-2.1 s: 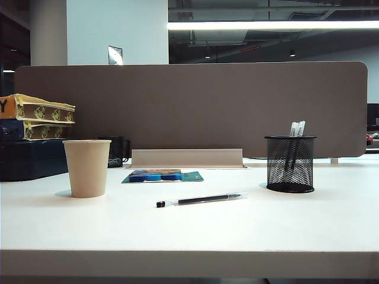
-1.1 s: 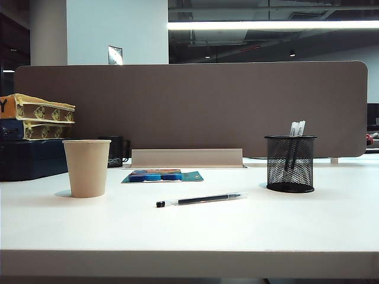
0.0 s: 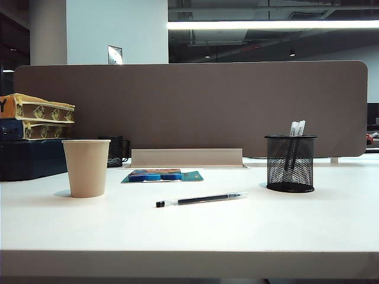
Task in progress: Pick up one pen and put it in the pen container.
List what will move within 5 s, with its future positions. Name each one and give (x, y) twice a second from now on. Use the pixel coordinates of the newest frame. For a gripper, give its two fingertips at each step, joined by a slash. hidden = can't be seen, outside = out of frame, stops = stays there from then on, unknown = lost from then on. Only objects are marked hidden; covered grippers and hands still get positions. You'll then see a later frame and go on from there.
robot's left gripper: outside outside outside (43, 39)/(49, 34) (59, 74)/(67, 68) (94, 100)/(101, 95) (118, 130)/(123, 128) (142, 161)/(147, 165) (160, 155)/(168, 160) (164, 166)/(172, 170) (177, 168)/(185, 172)
robot's right gripper: outside outside outside outside (378, 37)/outside (358, 58)/(370, 65) (331, 57)/(342, 66) (313, 67)/(326, 79) (302, 79)/(314, 91) (286, 75)/(297, 86) (285, 76)/(296, 88)

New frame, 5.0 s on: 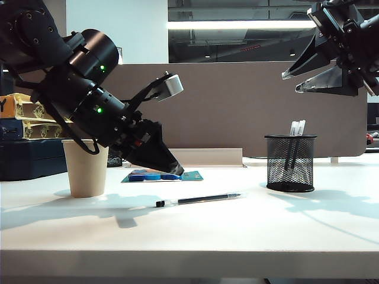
black gel pen with clear cap: (201, 199) (201, 199) (201, 199) (201, 199) (201, 199) (200, 198) (194, 192) (205, 155) (207, 132) (210, 104) (228, 80)
robot's left gripper: (177, 170)/(184, 173) (177, 181)/(184, 184) (175, 200)/(182, 204) (176, 200)/(183, 204) (179, 202)/(183, 205) (183, 203)/(184, 204) (179, 192)/(180, 192) (191, 154)/(191, 154) (191, 130)/(192, 131) (195, 102)/(196, 102) (212, 79)/(213, 79)
robot's right gripper: (285, 77)/(296, 88) (284, 84)/(295, 95) (283, 91)/(294, 102) (283, 90)/(294, 101) (283, 90)/(294, 101) (283, 90)/(294, 101) (283, 91)/(294, 101) (281, 90)/(295, 104) (272, 83)/(290, 105) (267, 70)/(281, 95) (260, 67)/(272, 93)

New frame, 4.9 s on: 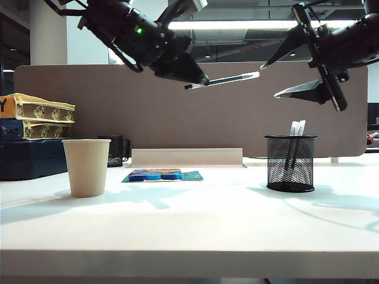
black gel pen with clear cap: (222, 80) (243, 77) (246, 75) (244, 75) (245, 76) (245, 76) (244, 73) (256, 77) (277, 85) (290, 89) (292, 132)
robot's left gripper: (208, 80)/(209, 80) (229, 76)/(230, 76) (229, 77)/(230, 77) (228, 77)/(229, 78) (228, 78)/(229, 78) (225, 80)/(231, 80) (220, 91)/(226, 91) (203, 110)/(210, 112) (200, 115)/(207, 116) stops
robot's right gripper: (262, 69)/(274, 95) (258, 65)/(266, 83) (257, 67)/(261, 77) (258, 68)/(259, 72) (258, 67)/(259, 70) (258, 68)/(259, 71) (258, 64)/(259, 67) (268, 64)/(269, 66) (288, 69)/(290, 71) (296, 69)/(298, 70) (296, 112)/(298, 113)

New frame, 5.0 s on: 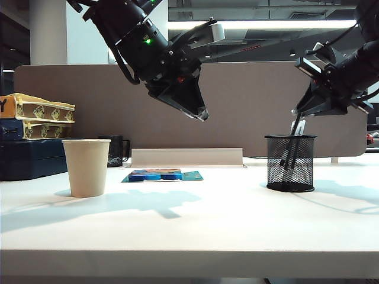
black gel pen with clear cap: (293, 136) (295, 145) (292, 151) stops
robot's left gripper: (200, 115)/(207, 116) (200, 115)/(207, 116) (198, 116)/(205, 117) (192, 112)/(199, 115) (176, 61)/(184, 62) (159, 38)/(167, 38) (131, 15)/(142, 15) outside (54, 4)/(71, 3) (45, 2)/outside (10, 29)/(29, 26)
robot's right gripper: (296, 114)/(298, 115) (297, 123)/(299, 124) (293, 121)/(303, 126) (293, 106)/(302, 112) (304, 61)/(314, 67) (308, 23)/(317, 30) outside outside outside outside outside

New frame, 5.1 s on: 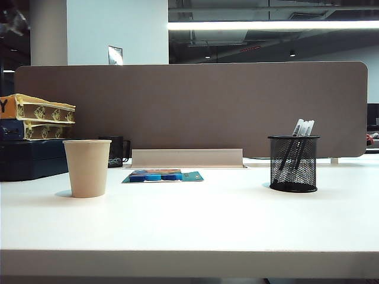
robot's left gripper: (4, 31)/(23, 28) outside/(7, 28) outside/(3, 24) outside outside outside outside outside/(2, 88) outside/(5, 118) outside/(1, 144) outside/(6, 150)

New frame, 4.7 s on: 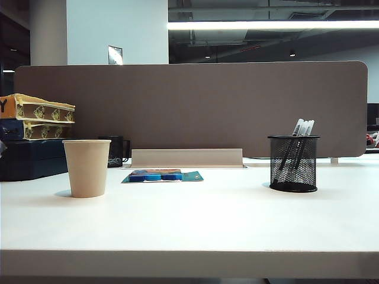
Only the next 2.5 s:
robot's left gripper: outside/(1, 149) outside/(5, 147) outside/(5, 147) outside/(11, 121) stops

